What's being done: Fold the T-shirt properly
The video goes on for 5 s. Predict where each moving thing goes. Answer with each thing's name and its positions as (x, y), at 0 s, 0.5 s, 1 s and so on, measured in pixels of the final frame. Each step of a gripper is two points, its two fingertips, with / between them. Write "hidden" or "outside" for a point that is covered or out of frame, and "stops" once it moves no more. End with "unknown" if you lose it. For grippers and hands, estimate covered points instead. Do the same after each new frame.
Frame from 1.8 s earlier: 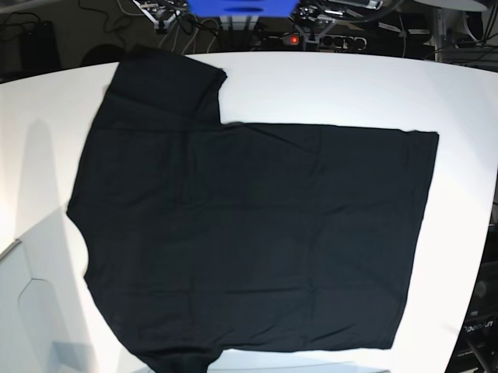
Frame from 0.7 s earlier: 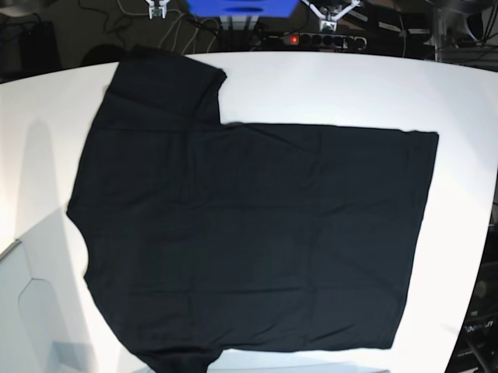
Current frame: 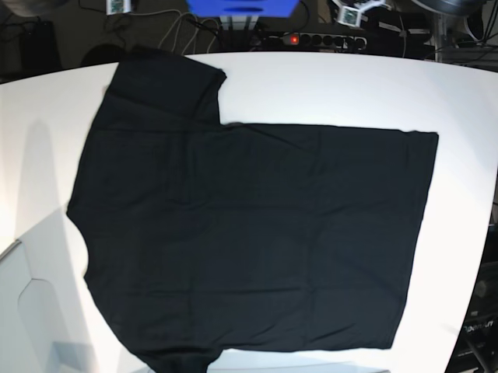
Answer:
robot's left gripper: (334, 20)/(334, 20) (375, 61)/(351, 55) (413, 98)/(382, 98) (438, 117)/(410, 122) (452, 137)/(428, 145) (445, 128)/(422, 136) (439, 134)/(427, 138) (434, 135)/(433, 135) (434, 128)/(433, 128) stops
robot's right gripper: (135, 10)/(134, 11) (120, 52)/(119, 52) (128, 75)/(110, 74) (132, 82)/(112, 81) (132, 82)/(112, 81) (132, 84)/(112, 83) (132, 84)/(112, 83) (133, 84)/(111, 83) (116, 87)/(93, 85) (121, 84)/(99, 82) (111, 82)/(110, 82)

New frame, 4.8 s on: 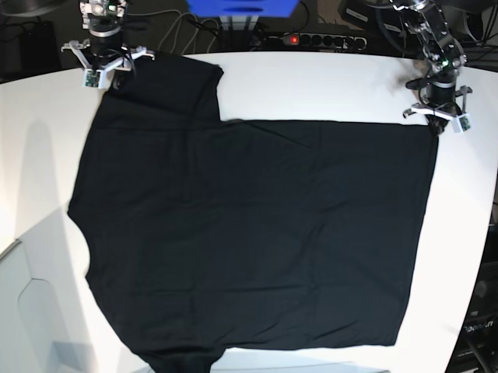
black T-shirt: (241, 218) (244, 214) (248, 211) (249, 216) (251, 224) (255, 253) (255, 256) stops
robot's left gripper: (434, 128)/(433, 128) (434, 121)/(433, 122) (447, 116)/(446, 117) (448, 117)/(447, 117) (454, 155)/(453, 155) (460, 195)/(459, 195) (444, 215)/(443, 216) (449, 224)/(448, 225) (444, 225)/(443, 225) (446, 225)/(442, 228) (465, 206)/(449, 217)
robot's right gripper: (120, 84)/(102, 82) (105, 88)/(104, 88) (117, 91)/(116, 91) (111, 110)/(110, 110) (106, 160)/(104, 160) (103, 221)/(101, 221) (124, 259)/(122, 258) (138, 279)/(137, 279) (137, 281)/(136, 280) (145, 280)/(143, 280) (156, 275)/(133, 275)

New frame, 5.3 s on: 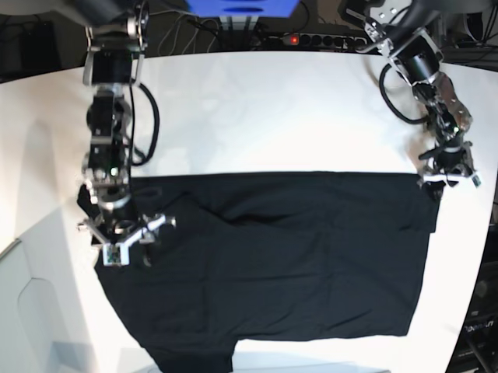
black T-shirt: (254, 258) (256, 258) (252, 248) (248, 237) (245, 211) (243, 182) (242, 171) stops
robot's left gripper: (449, 187)/(434, 198) (440, 185)/(437, 187) (438, 185)/(437, 186) (437, 162)/(435, 163) (426, 117)/(425, 117) (434, 87)/(433, 87) (437, 82)/(436, 83) (437, 75)/(436, 75) (443, 72)/(433, 79) (467, 92)/(454, 100) (476, 145)/(454, 158)
robot's right gripper: (151, 264)/(127, 265) (106, 224)/(84, 220) (93, 202)/(73, 197) (81, 186)/(79, 186) (70, 136)/(67, 136) (75, 107)/(72, 107) (64, 99)/(61, 98) (79, 102)/(76, 102) (75, 99)/(66, 98) (69, 120)/(51, 117) (93, 215)/(68, 216)

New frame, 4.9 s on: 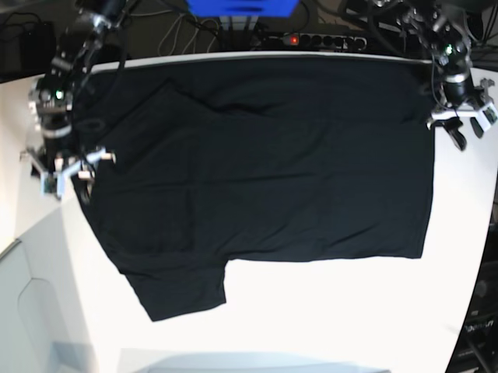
black T-shirt: (245, 169) (245, 169) (245, 169) (245, 169) (245, 169) (245, 169) (245, 169) (245, 168) (245, 167) (245, 165) (245, 155)
robot's left gripper: (475, 132)/(459, 142) (472, 205)/(442, 218) (459, 232)/(432, 242) (443, 237)/(417, 247) (430, 240)/(404, 249) (422, 243)/(410, 247) (422, 235)/(411, 239) (419, 235)/(418, 236) (420, 236)/(419, 237) (423, 239)/(422, 239) (437, 229)/(436, 229)
robot's right gripper: (89, 193)/(65, 192) (117, 257)/(95, 259) (119, 263)/(100, 262) (120, 255)/(106, 253) (113, 250)/(112, 250) (113, 250)/(112, 249) (113, 249)/(112, 249) (112, 250)/(111, 250) (108, 246)/(107, 246) (104, 256)/(102, 256) (96, 243)/(94, 243)

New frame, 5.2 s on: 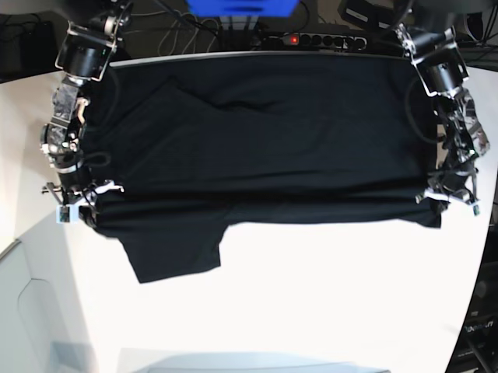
black T-shirt: (245, 149) (244, 140) (243, 137) (243, 137) (243, 137) (243, 137) (243, 137) (244, 137) stops
robot's left gripper: (437, 213)/(435, 214) (441, 182)/(440, 183) (435, 166)/(423, 172) (464, 180)/(444, 194) (456, 183)/(437, 196) (442, 189)/(434, 194) (439, 193)/(439, 193) (445, 197)/(444, 197) (444, 197)/(444, 197) (444, 197)/(444, 197) (447, 201)/(447, 201)
robot's right gripper: (96, 228)/(94, 228) (96, 212)/(94, 212) (99, 201)/(97, 202) (100, 201)/(98, 201) (100, 200)/(98, 201) (100, 201)/(98, 201) (105, 209)/(85, 211) (122, 248)/(100, 249) (150, 254)/(129, 257) (154, 251)/(143, 254) (151, 270)/(150, 271)

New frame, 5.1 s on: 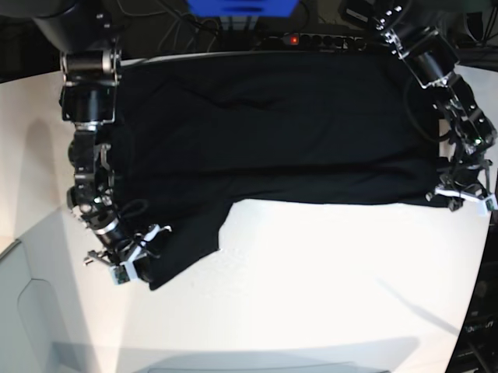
black T-shirt: (247, 140) (248, 142) (250, 139) (253, 125) (252, 122) (249, 121) stops
robot's left gripper: (451, 207)/(451, 207) (467, 214)/(467, 215) (468, 206)/(467, 206) (466, 186)/(466, 186) (465, 181)/(465, 181) (465, 163)/(464, 163) (450, 145)/(450, 145) (459, 139)/(459, 140) (448, 128)/(448, 128) (447, 122)/(443, 125) (464, 110)/(440, 125)
robot's right gripper: (152, 277)/(151, 278) (119, 295)/(118, 295) (127, 237)/(126, 238) (116, 167)/(114, 167) (113, 136)/(112, 136) (108, 124)/(106, 125) (101, 123)/(99, 123) (98, 116)/(97, 117) (101, 113)/(99, 113) (104, 117)/(99, 117) (91, 121)/(66, 118)

